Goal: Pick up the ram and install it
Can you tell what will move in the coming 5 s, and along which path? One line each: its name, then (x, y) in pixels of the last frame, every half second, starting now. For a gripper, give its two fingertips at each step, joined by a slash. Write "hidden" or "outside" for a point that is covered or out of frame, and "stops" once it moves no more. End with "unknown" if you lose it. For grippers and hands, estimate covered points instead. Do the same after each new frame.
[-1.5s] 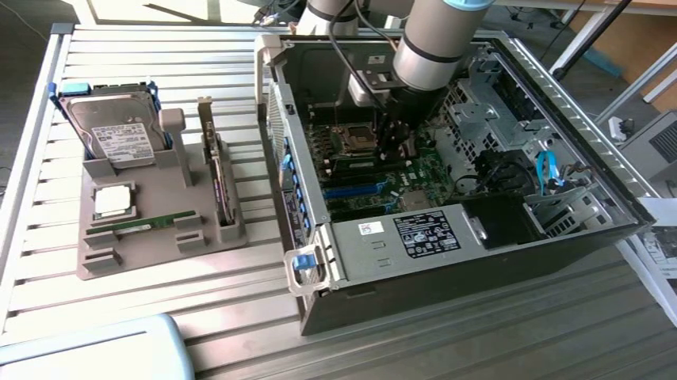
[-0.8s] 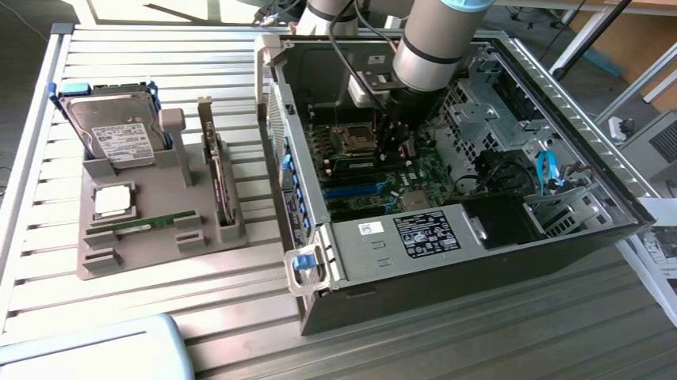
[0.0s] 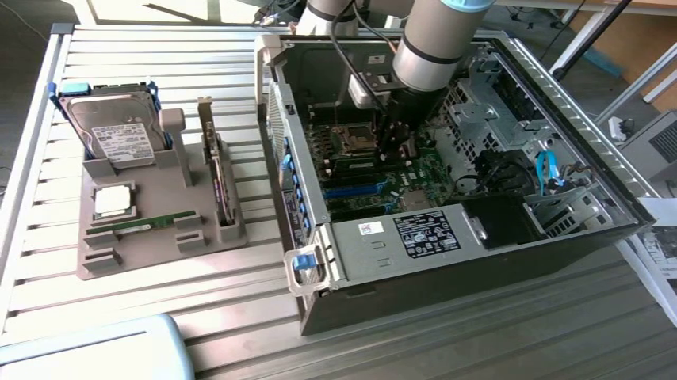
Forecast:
black robot gripper: (378, 161)/(383, 161) (377, 162)/(382, 162) (377, 163)/(382, 163) (377, 164)/(382, 164) (377, 164)/(382, 164) (380, 159)/(385, 159) (383, 154)/(388, 154) (386, 149)/(391, 149) (385, 144)/(390, 144) (386, 140)/(391, 140) (397, 140)/(402, 140)

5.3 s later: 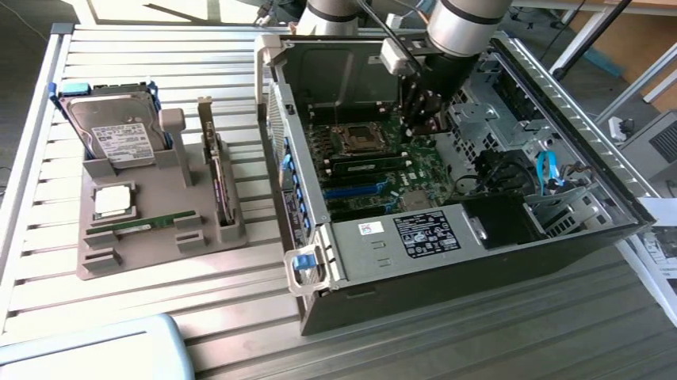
black robot gripper: (403, 139)/(408, 139) (414, 139)/(420, 139) (420, 138)/(425, 138) (421, 138)/(426, 138) (420, 140)/(425, 140) (419, 142)/(424, 142) (417, 144)/(422, 144) (414, 146)/(420, 146) (412, 149)/(417, 149) (409, 152)/(415, 152) (408, 154)/(413, 154)

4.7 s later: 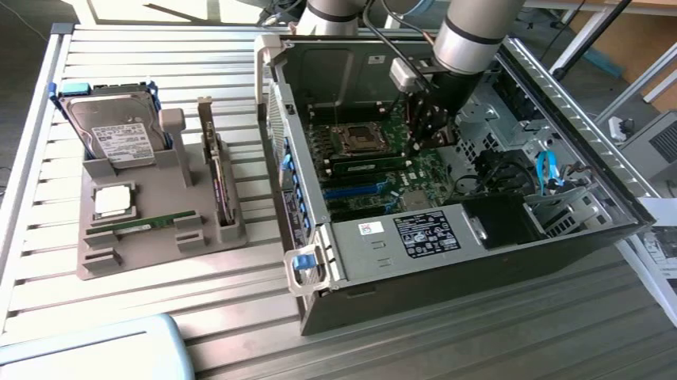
black robot gripper: (408, 153)/(414, 153) (407, 154)/(412, 154) (406, 155)/(411, 155) (405, 156)/(411, 156) (406, 154)/(411, 154) (407, 152)/(412, 152) (399, 153)/(404, 153) (389, 153)/(394, 153) (379, 154)/(384, 154) (367, 155)/(372, 155) (355, 155)/(360, 155)

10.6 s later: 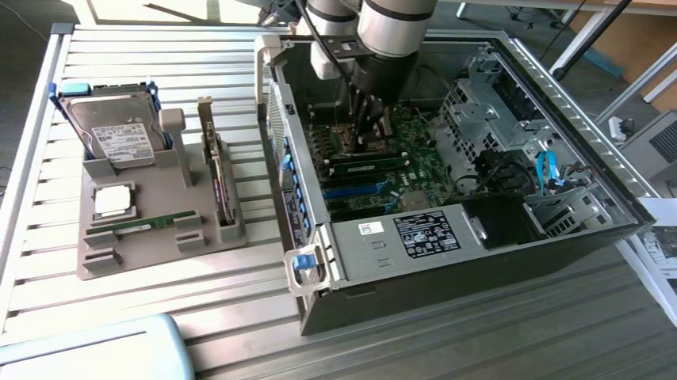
black robot gripper: (354, 148)/(360, 148) (357, 145)/(363, 145) (360, 143)/(366, 143) (364, 140)/(369, 140) (368, 138)/(373, 138) (381, 137)/(386, 137) (394, 136)/(399, 136) (406, 135)/(411, 135) stops

